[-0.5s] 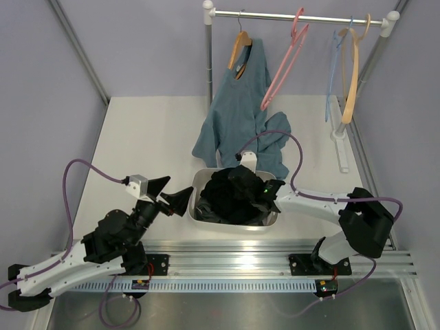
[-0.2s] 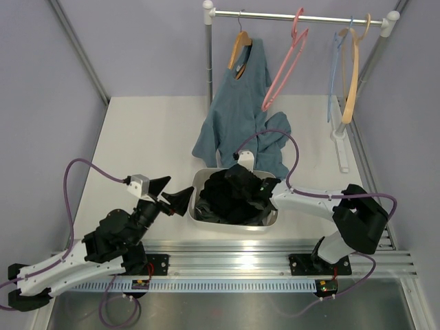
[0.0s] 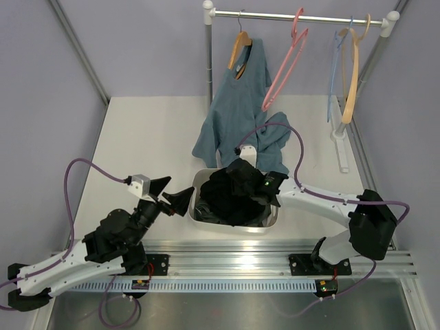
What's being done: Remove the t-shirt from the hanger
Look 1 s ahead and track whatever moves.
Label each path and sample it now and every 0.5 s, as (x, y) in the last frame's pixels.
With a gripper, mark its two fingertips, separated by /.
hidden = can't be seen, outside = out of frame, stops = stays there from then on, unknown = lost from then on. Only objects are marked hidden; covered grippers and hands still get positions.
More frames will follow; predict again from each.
robot's left gripper: (171, 177)/(193, 186) (173, 177)/(194, 187) (183, 181)/(203, 195)
robot's right gripper: (233, 184)/(243, 183) (240, 170)/(265, 168) (268, 177)/(292, 176)

